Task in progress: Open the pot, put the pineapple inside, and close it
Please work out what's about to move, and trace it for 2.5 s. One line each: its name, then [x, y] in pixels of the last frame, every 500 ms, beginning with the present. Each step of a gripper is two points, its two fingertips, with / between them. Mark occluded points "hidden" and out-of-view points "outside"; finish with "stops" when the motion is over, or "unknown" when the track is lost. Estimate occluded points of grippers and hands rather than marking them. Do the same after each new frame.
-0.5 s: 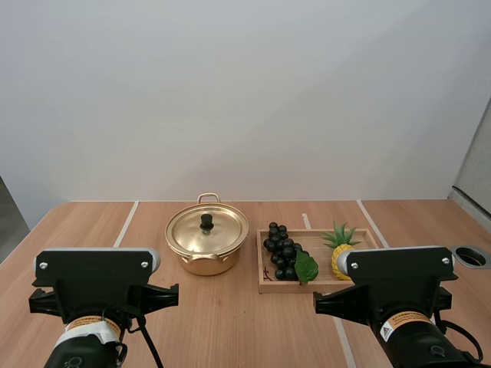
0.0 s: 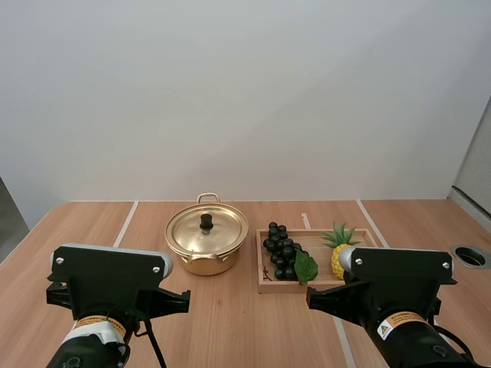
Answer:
robot's left gripper: [139, 264]/[139, 264] [139, 241]/[139, 241] [123, 154]/[123, 154] [40, 32]/[40, 32] outside outside
robot's right gripper: [351, 274]/[351, 274] [358, 238]/[359, 238] [390, 144]/[390, 144] outside outside [436, 19]/[436, 19]

